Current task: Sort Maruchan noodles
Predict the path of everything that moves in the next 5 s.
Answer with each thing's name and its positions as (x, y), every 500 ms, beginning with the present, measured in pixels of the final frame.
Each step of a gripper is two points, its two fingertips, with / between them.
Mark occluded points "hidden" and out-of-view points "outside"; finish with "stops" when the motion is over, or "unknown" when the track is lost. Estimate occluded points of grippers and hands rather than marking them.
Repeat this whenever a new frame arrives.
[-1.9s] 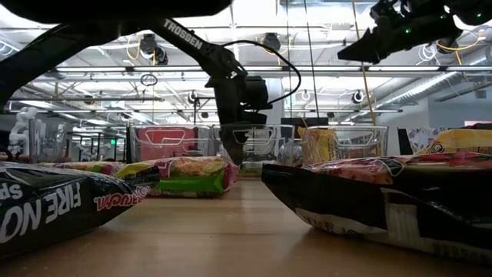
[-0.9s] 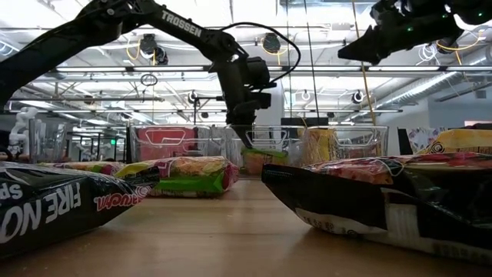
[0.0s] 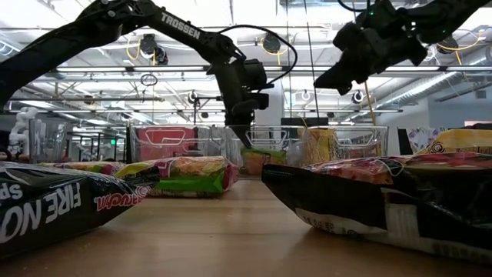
robot's left gripper: (248, 146)/(248, 146) (248, 146)/(248, 146) (249, 145)/(249, 145) (234, 147)/(234, 147) (235, 147)/(236, 147) (236, 131)/(236, 131) (228, 94)/(228, 94) (193, 66)/(193, 66) (160, 46)/(160, 45) (116, 62)/(115, 61) (105, 82)/(104, 81)
robot's right gripper: (314, 82)/(312, 85) (307, 92)/(307, 92) (291, 102)/(291, 103) (275, 116)/(275, 116) (280, 123)/(280, 123) (281, 115)/(281, 115) (281, 116)/(281, 116) (281, 103)/(281, 103) (272, 91)/(272, 91) (307, 94)/(307, 94) (378, 64)/(378, 64)

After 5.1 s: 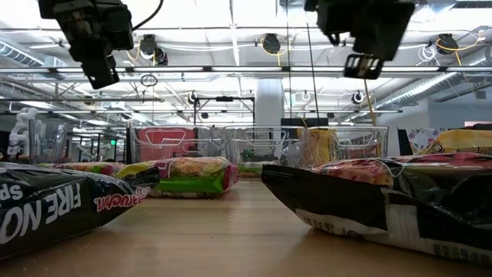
robot's left gripper: (111, 82)/(110, 81) (124, 72)/(124, 71) (123, 72)/(123, 71) (122, 72)/(122, 71) (121, 72)/(121, 71) (121, 72)/(121, 71) (112, 73)/(111, 73) (107, 74)/(106, 73) stops
robot's right gripper: (392, 59)/(392, 59) (465, 73)/(465, 73) (453, 93)/(453, 93) (441, 106)/(441, 106) outside outside (473, 117)/(464, 126) outside/(480, 151) (402, 96)/(398, 105) (489, 85)/(481, 93) (490, 115)/(479, 119)

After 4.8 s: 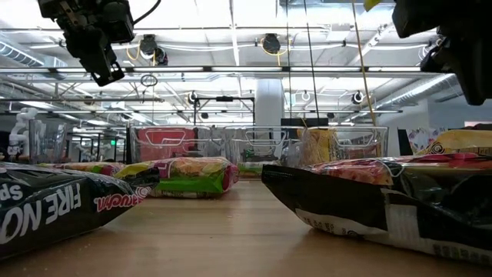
yellow noodle packet: (470, 150) (470, 150) (470, 150) (470, 150) hidden hidden hidden (444, 161) (445, 163) (450, 163) (435, 150)
robot's right gripper: (488, 99)/(479, 104) (487, 121)/(474, 124) (463, 112)/(452, 114) (464, 128)/(452, 130) (472, 150)/(461, 150) (471, 162)/(460, 162) (475, 188)/(464, 187) (477, 201)/(467, 199) (446, 198)/(446, 198) (412, 155)/(412, 155) (394, 127)/(394, 127)

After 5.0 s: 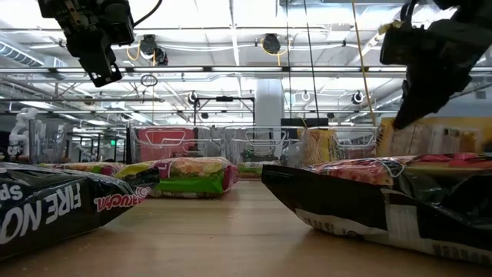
yellow noodle packet: (435, 150) (401, 132) (351, 106) (340, 88) (347, 90) (353, 107) (358, 122) (353, 124) (347, 126) (349, 133) (353, 140)
robot's right gripper: (394, 127)/(394, 127) (371, 98)/(371, 98) (344, 68)/(344, 68) (339, 54)/(339, 54) (346, 58)/(346, 58) (348, 76)/(348, 76) (354, 91)/(354, 91) (339, 90)/(339, 90) (336, 95)/(336, 95) (335, 109)/(335, 109) (340, 120)/(340, 120)

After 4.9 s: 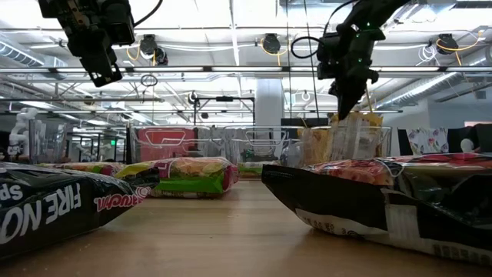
yellow noodle packet: (356, 143) (339, 128) (337, 131) (338, 141) (337, 148) (337, 154) (330, 154) (324, 153) stops
robot's left gripper: (108, 74)/(108, 73) (118, 72)/(118, 72) (119, 72)/(119, 71) stops
robot's right gripper: (341, 120)/(341, 120) (327, 101)/(327, 101) (325, 103)/(325, 103) (329, 119)/(329, 119) (327, 128)/(327, 128) (323, 136)/(323, 136) (314, 135)/(314, 135) (310, 134)/(310, 134) (313, 135)/(311, 134) (303, 110)/(301, 109) (308, 43)/(307, 43)

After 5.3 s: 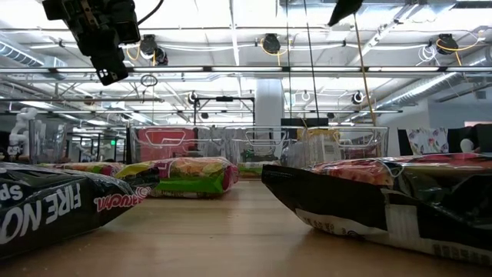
robot's right gripper: (330, 23)/(329, 26) outside outside outside outside outside outside outside outside outside outside

